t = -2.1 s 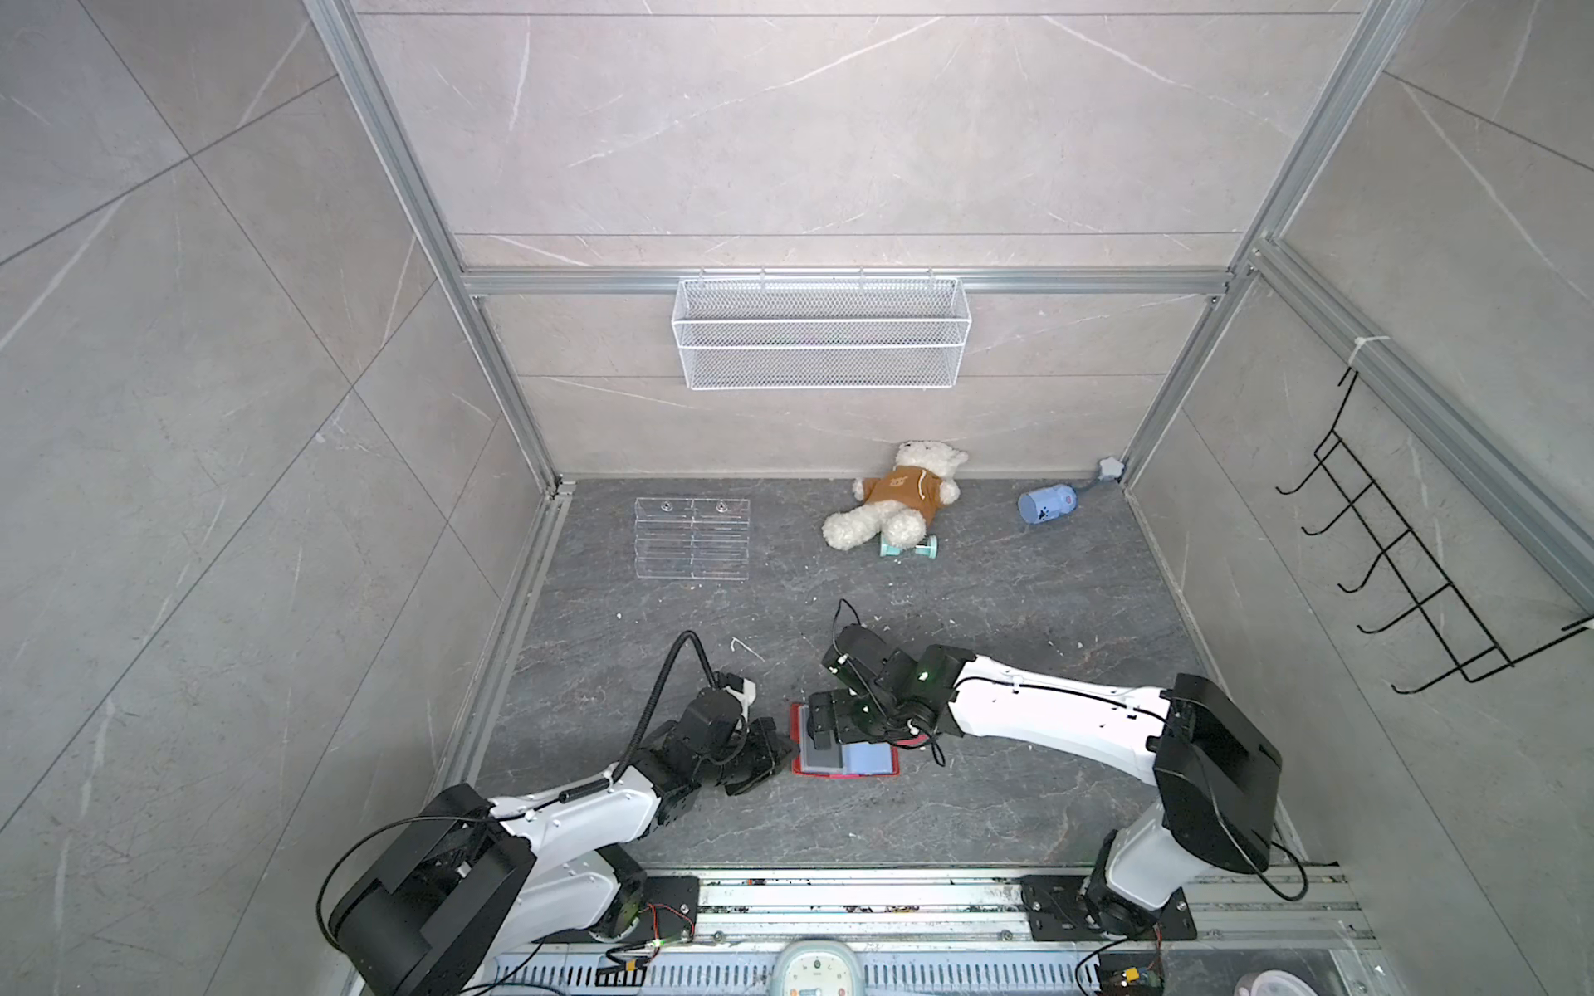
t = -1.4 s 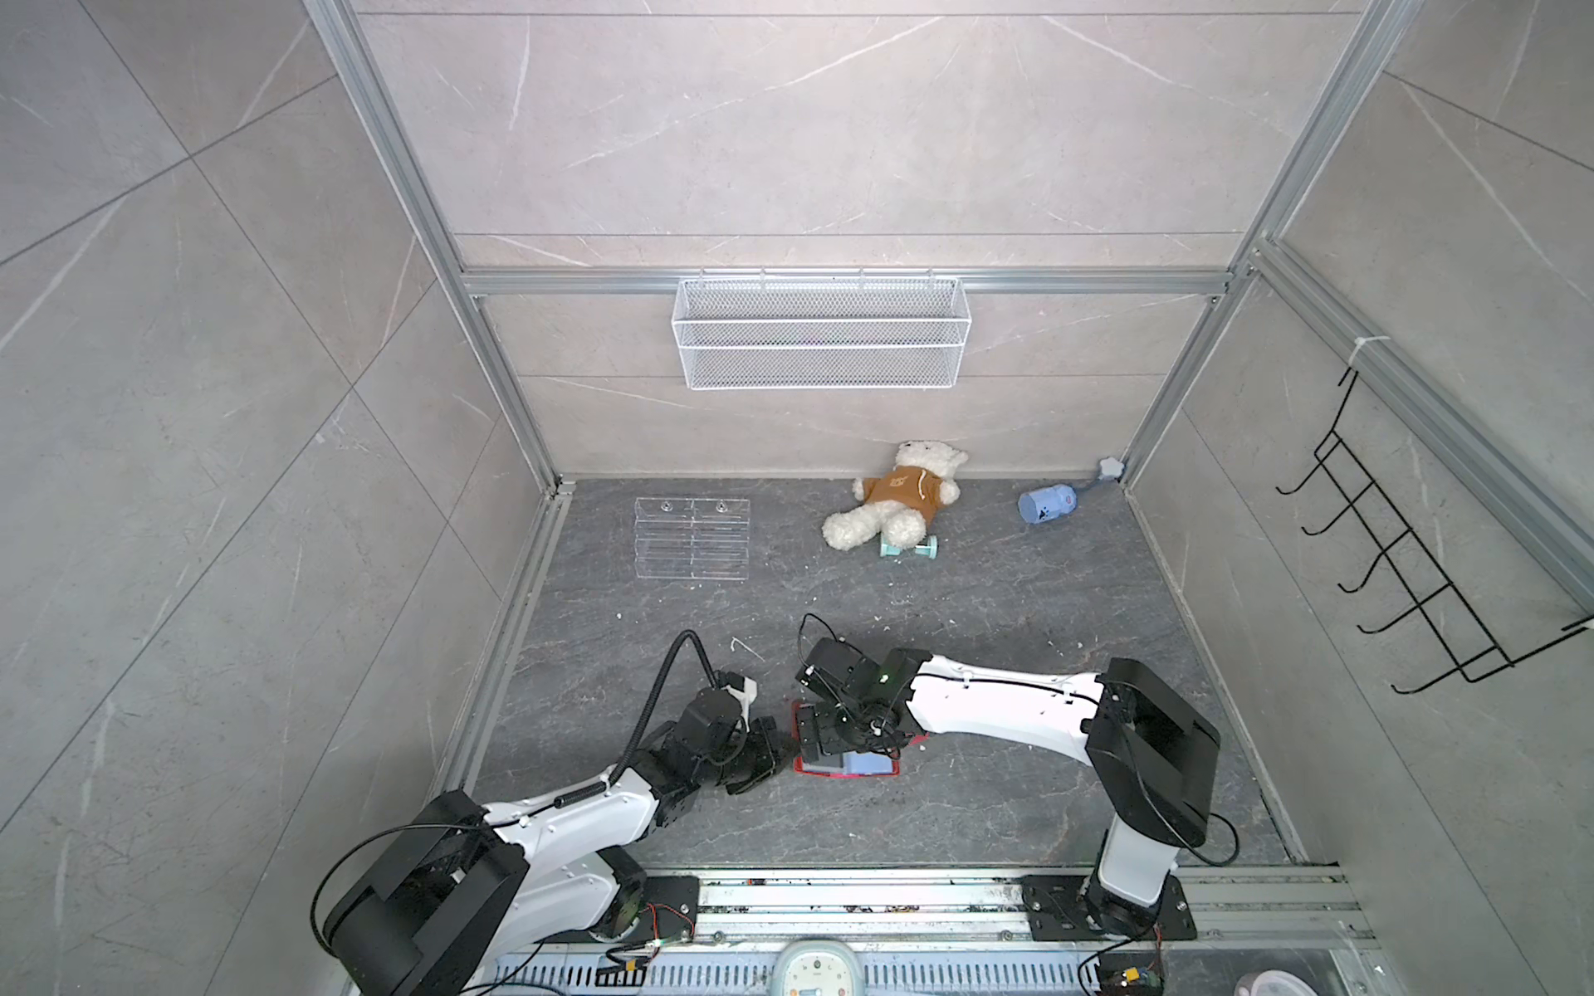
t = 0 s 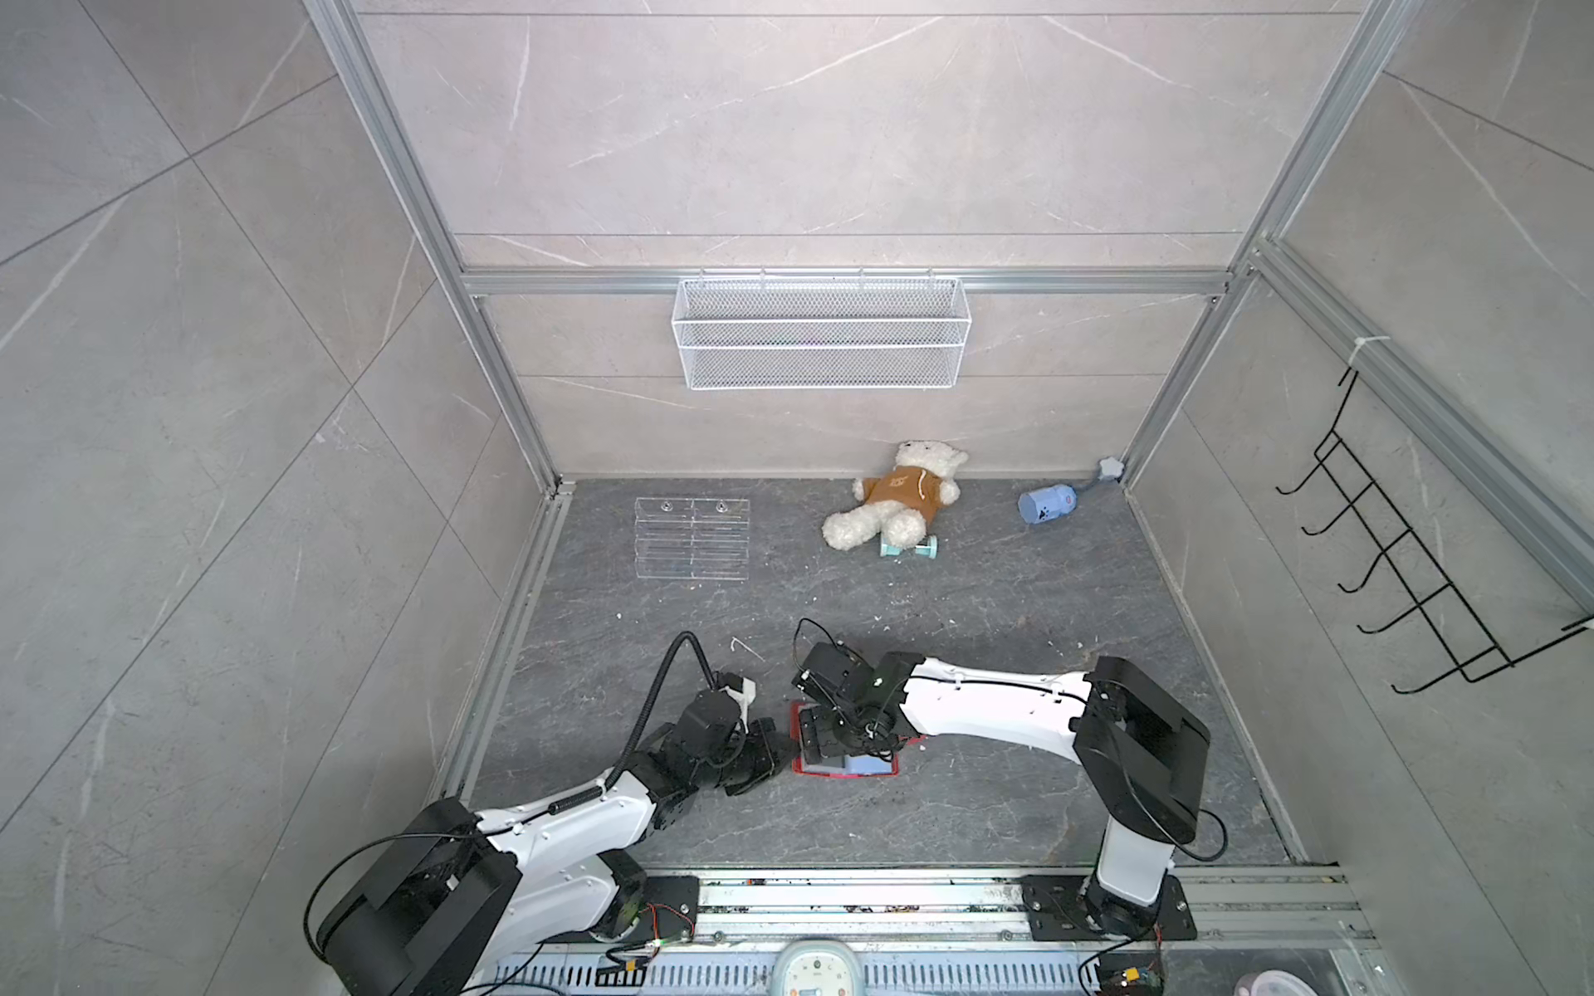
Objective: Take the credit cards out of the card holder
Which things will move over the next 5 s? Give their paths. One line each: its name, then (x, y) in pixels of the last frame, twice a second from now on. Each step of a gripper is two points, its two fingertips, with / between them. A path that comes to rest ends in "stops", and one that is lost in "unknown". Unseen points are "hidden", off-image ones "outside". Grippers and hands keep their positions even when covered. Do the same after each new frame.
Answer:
black credit card: (819, 740) (821, 738) (822, 737) (822, 737) (822, 737) (823, 737) (826, 737) (834, 735) (848, 735) stops
robot's left gripper: (797, 749)/(798, 749) (797, 749)/(798, 748) (797, 749)/(798, 748) (797, 749)/(798, 748) (795, 750)/(797, 749) (795, 749)/(796, 749) (794, 750)/(795, 750) (794, 750)/(795, 749) (793, 751)/(794, 751) (763, 760)/(796, 739) (789, 721)/(815, 706)
robot's right gripper: (809, 745)/(863, 736) (815, 738)/(866, 731) (807, 739)/(866, 731) (803, 742)/(863, 734) (806, 744)/(860, 736) (805, 744)/(861, 736) (809, 743)/(865, 736) (820, 743)/(876, 736) (840, 736)/(897, 732) (864, 724)/(923, 724) (874, 708)/(889, 711)

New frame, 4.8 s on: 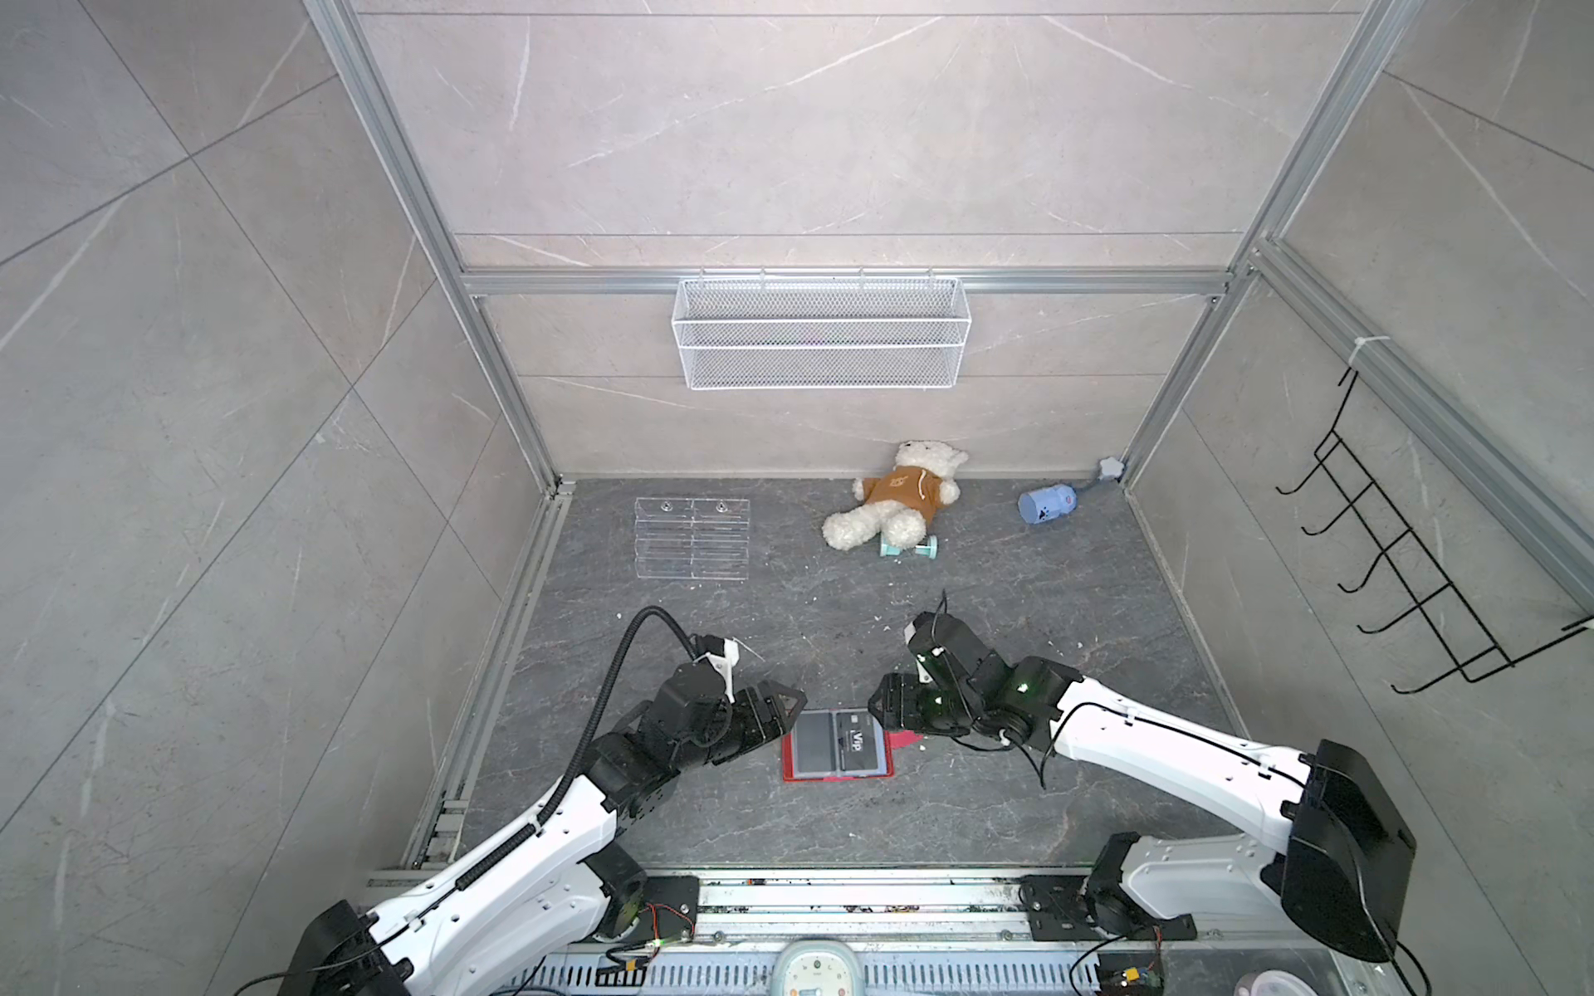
robot's left gripper: (768, 719)/(804, 700) (820, 721)/(831, 715) (830, 737)/(839, 730) (825, 749)/(834, 743) (826, 743)/(834, 736) (826, 743)/(833, 737) (827, 743)/(833, 737) (830, 741)/(835, 737) (836, 740)/(837, 739) (828, 743)/(829, 742) (823, 747)/(832, 739)
robot's right gripper: (870, 707)/(911, 711) (874, 719)/(879, 720) (870, 731)/(873, 732) stops

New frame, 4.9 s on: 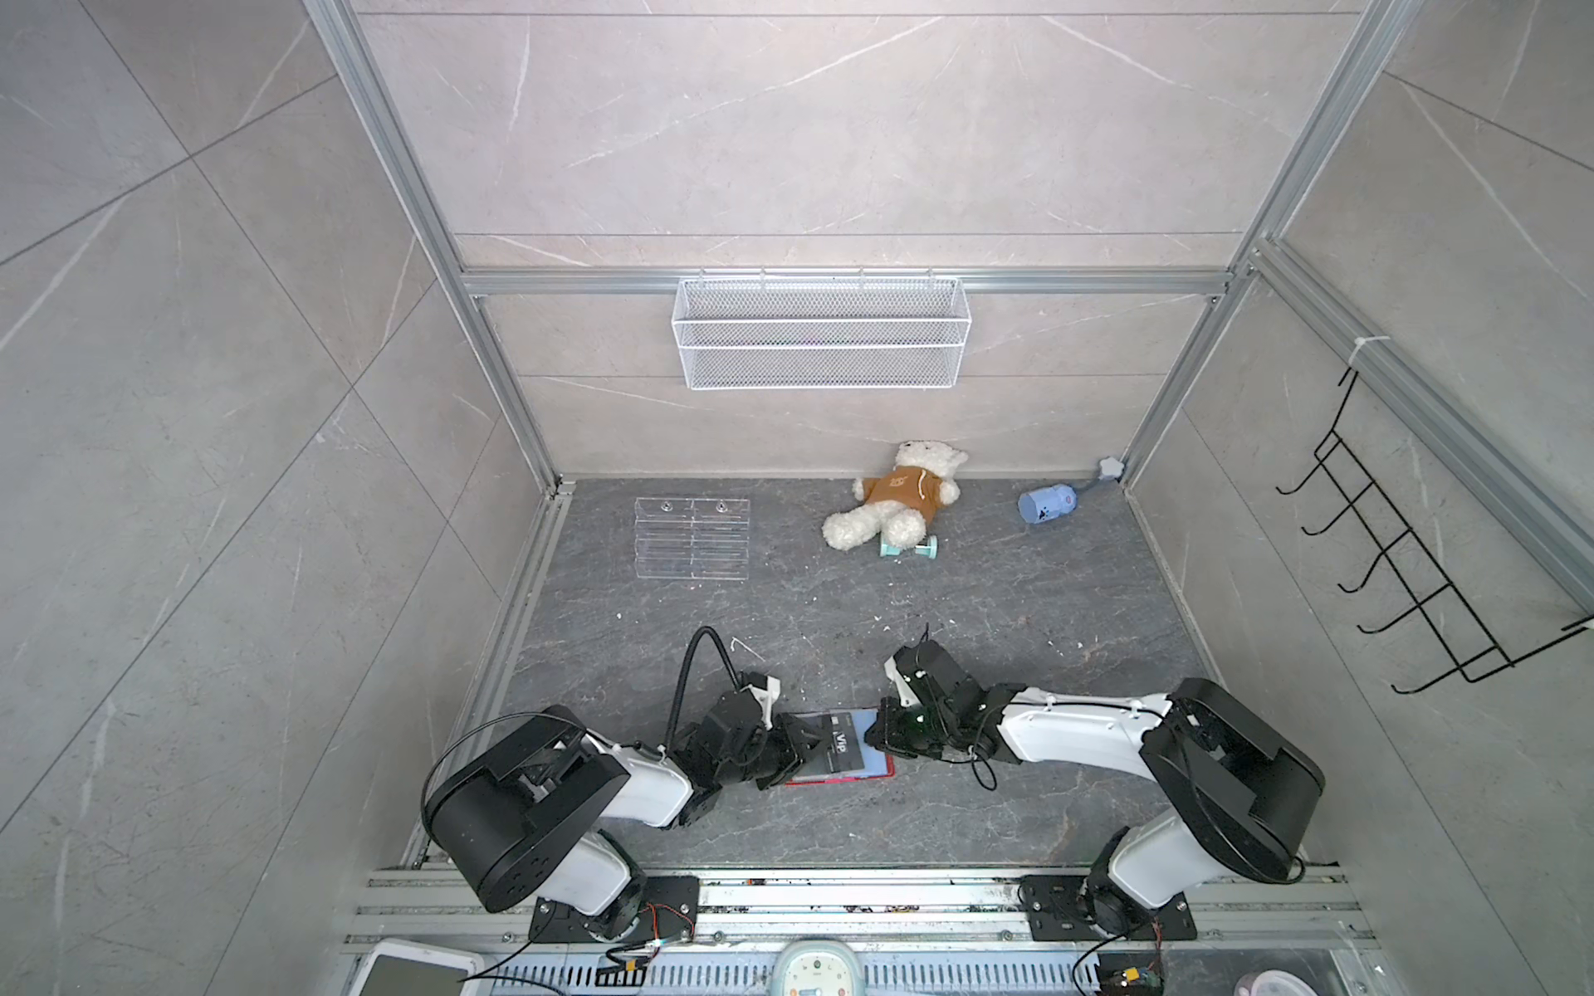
black credit card: (839, 742) (839, 742) (832, 740) (814, 735) (821, 697) (837, 655) (857, 613) (859, 613) (866, 622) (887, 650) (898, 654)
robot's left gripper: (822, 747)/(831, 739) (829, 744)/(832, 741) (825, 739)/(826, 738) (809, 731)/(810, 730) (811, 697)/(811, 696) (834, 629)/(834, 628) (846, 613)/(846, 612) (850, 612)/(850, 611) (852, 628)/(853, 604) (803, 623)/(828, 592) (712, 590)/(749, 558)
robot's right gripper: (866, 739)/(868, 740) (866, 739)/(868, 739) (866, 739)/(868, 740) (868, 740)/(872, 741) (856, 672)/(893, 686) (875, 621)/(898, 642) (870, 620)/(879, 636) (869, 619)/(872, 626) (878, 628)/(878, 629) (900, 657)/(901, 658) (917, 666)/(918, 665)

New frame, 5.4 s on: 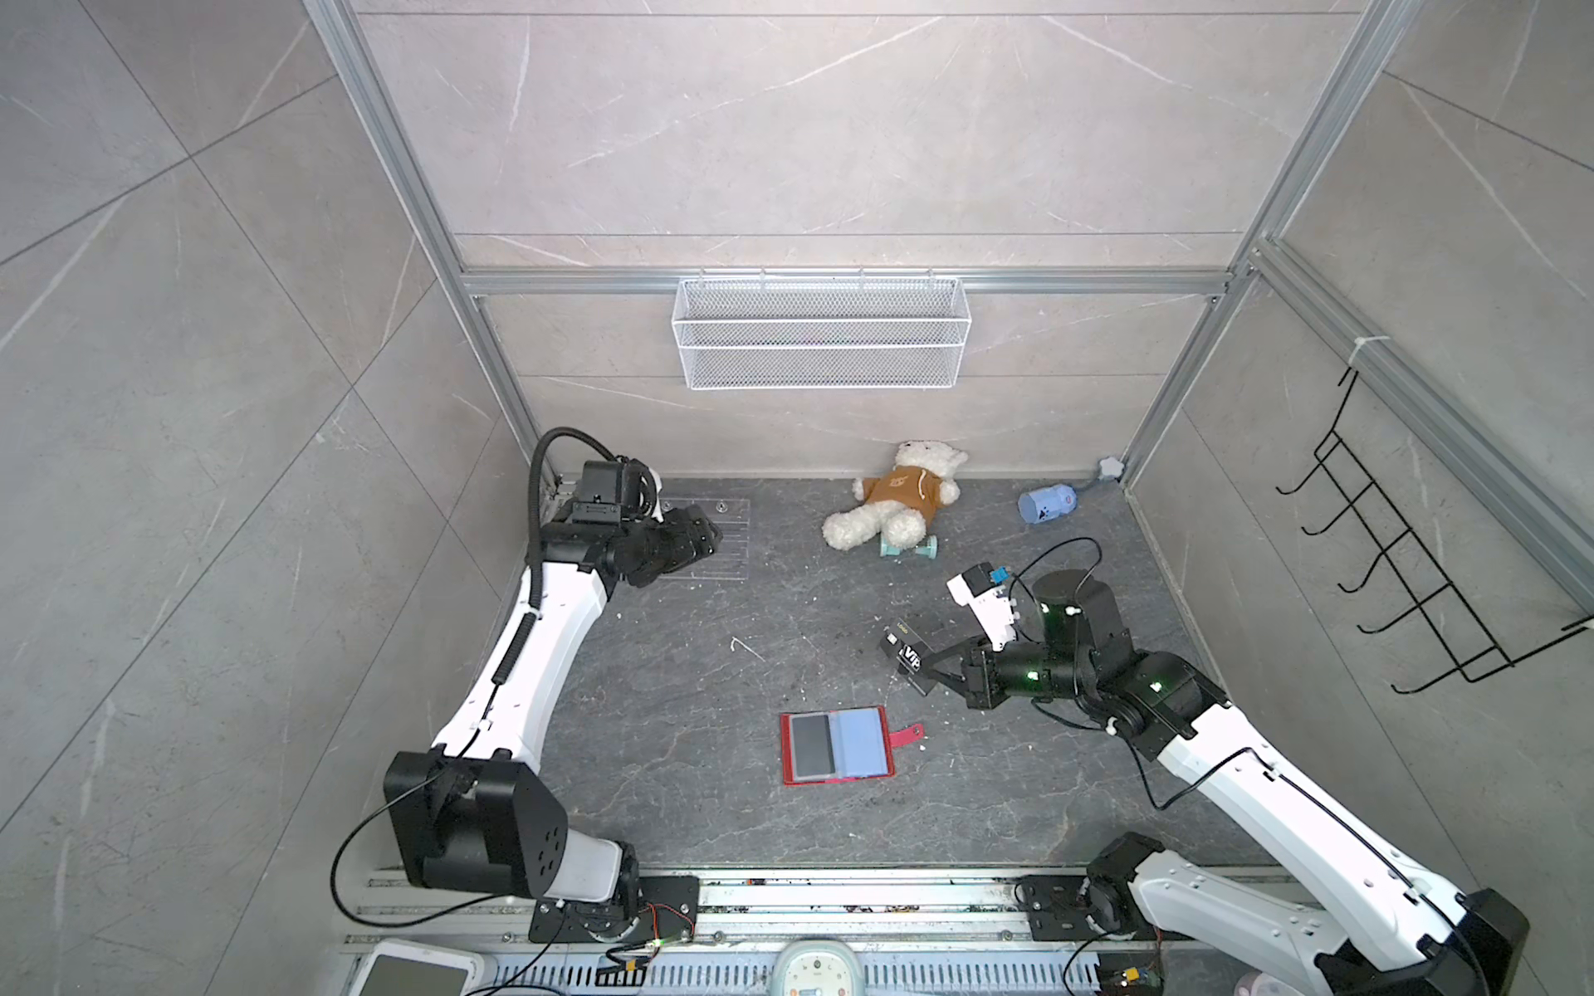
black credit card: (907, 657) (897, 646) (883, 638) (876, 637) (871, 636) (867, 635) (865, 633) (864, 632) (849, 626) (831, 618) (814, 618)
clear acrylic card rack: (692, 538) (692, 538) (692, 538) (692, 538) (692, 538) (692, 538) (690, 536) (702, 549) (721, 582) (740, 618) (755, 640)
robot's left gripper: (674, 557)/(720, 535) (634, 531)/(670, 518) (620, 517)/(651, 507) (626, 512)/(652, 503) (633, 514)/(651, 508) (636, 509)/(647, 506) (637, 510)/(646, 507) (643, 520)/(651, 517) (668, 537)/(677, 535) (684, 604)/(691, 601) (689, 608)/(695, 604)
robot's right gripper: (921, 667)/(923, 666) (912, 654)/(914, 654) (896, 644)/(898, 643) (888, 644)/(890, 643) (881, 641)/(883, 640) (878, 639)/(880, 638) (877, 637)/(878, 636) (876, 636)/(878, 635) (866, 613)/(868, 612) (842, 603)/(843, 602) (831, 619)/(832, 618)

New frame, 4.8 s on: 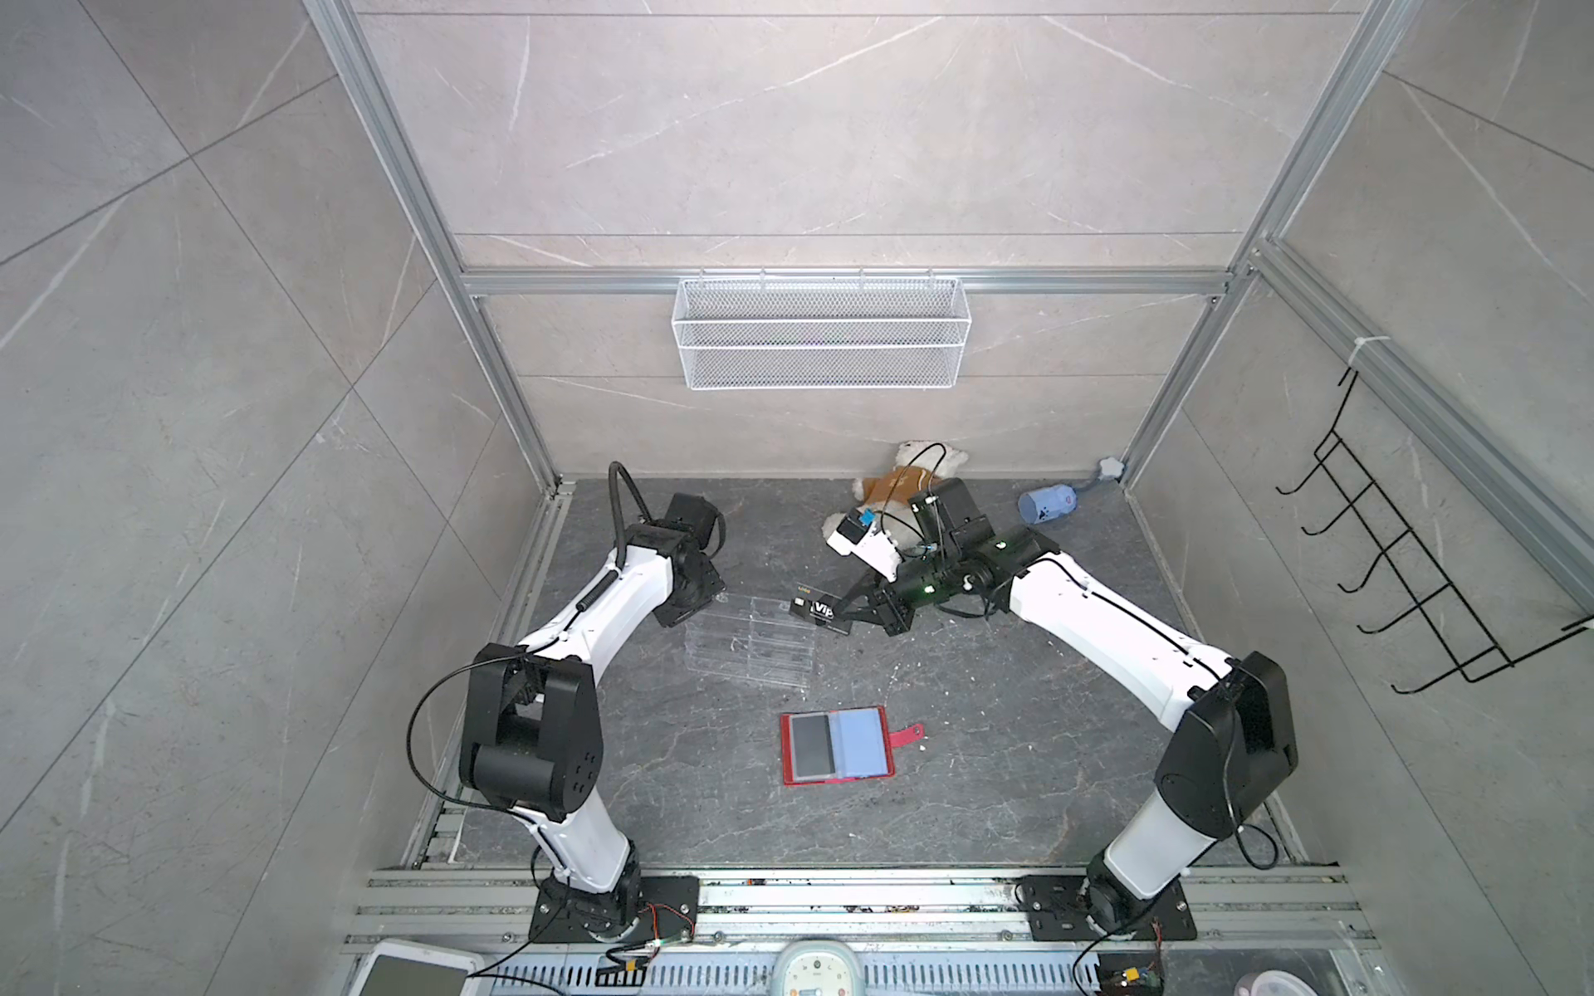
black credit card: (819, 613) (805, 610) (796, 605) stops
robot's left gripper: (687, 605)/(693, 601) (688, 609)/(694, 604) (688, 611)/(694, 606) (686, 613)/(700, 600) (665, 580)/(691, 555) (600, 543)/(660, 512) (595, 556)/(659, 532) (600, 563)/(664, 541) (607, 566)/(669, 545) (642, 603)/(699, 581) (712, 687)/(758, 669)
robot's right gripper: (835, 614)/(836, 612) (818, 607)/(819, 605) (811, 604)/(811, 602) (807, 604)/(808, 603) (801, 592)/(801, 590) (799, 595)/(799, 594) (797, 594)/(797, 592) (799, 598)/(799, 596) (798, 604)/(799, 593) (795, 571)/(801, 554) (882, 499)/(910, 481)

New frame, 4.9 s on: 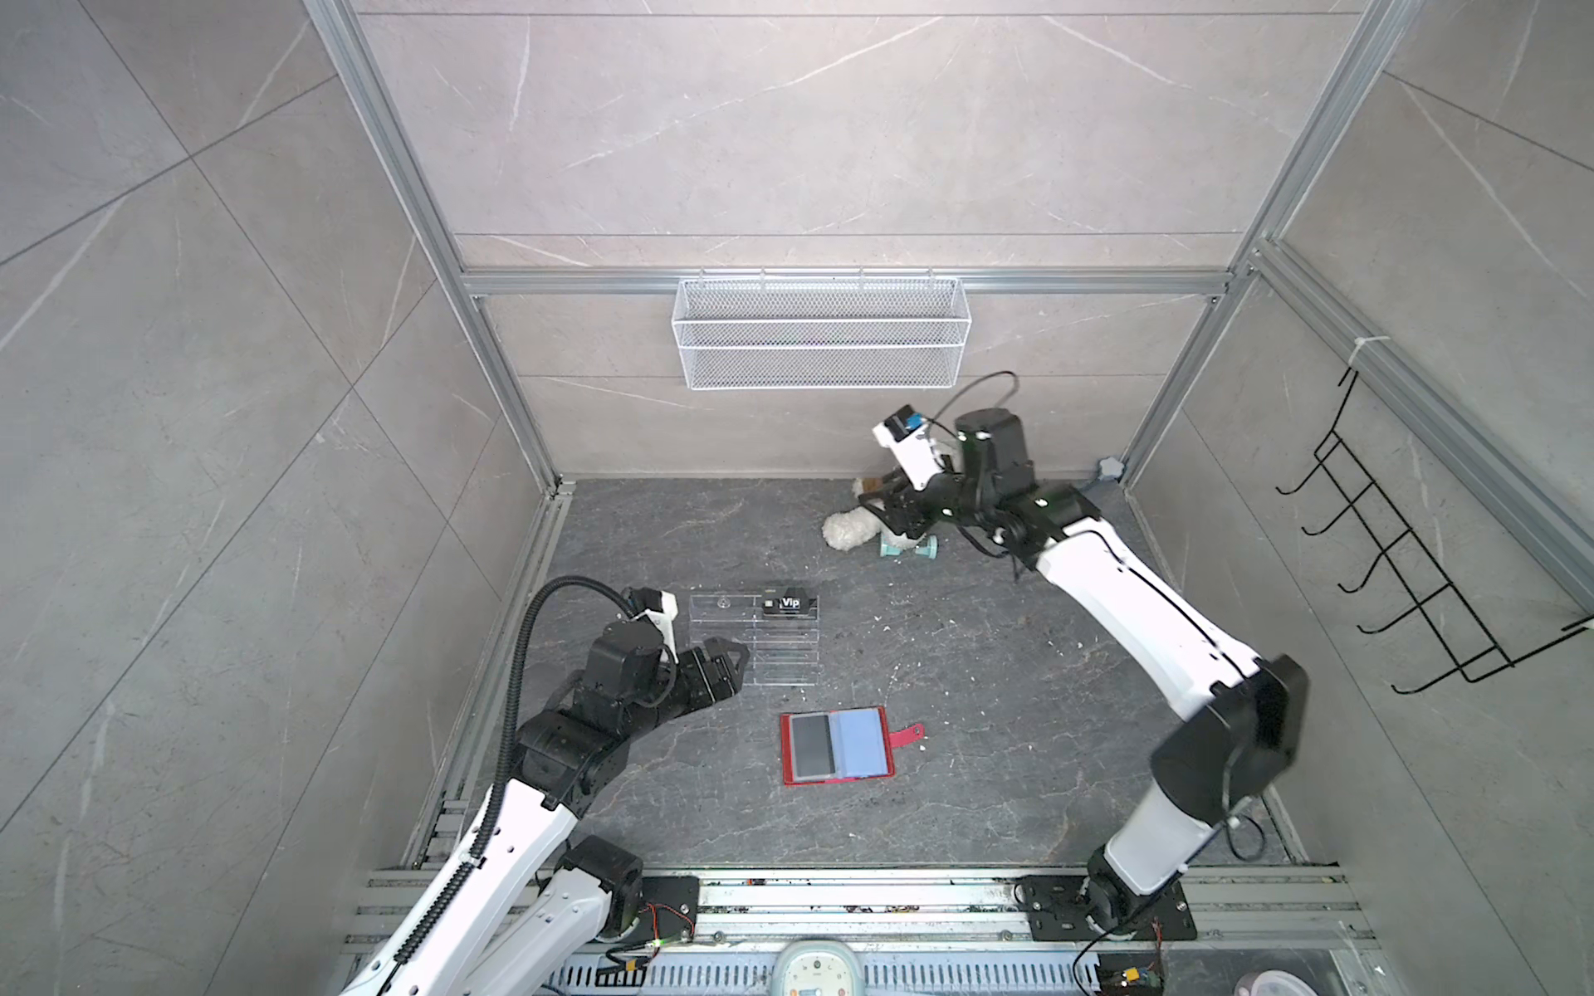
robot's left gripper: (698, 669)/(746, 650) (755, 738)/(793, 715) (770, 769)/(799, 737) (784, 765)/(808, 733) (786, 766)/(808, 737) (796, 757)/(807, 743) (805, 755)/(807, 754) stops
robot's right gripper: (857, 501)/(880, 482) (912, 549)/(943, 539) (912, 651)/(936, 648) (860, 725)/(877, 723) (855, 746)/(869, 745) (856, 748)/(870, 748) (856, 748)/(870, 747) (838, 741)/(876, 740) (821, 737)/(871, 733) stops

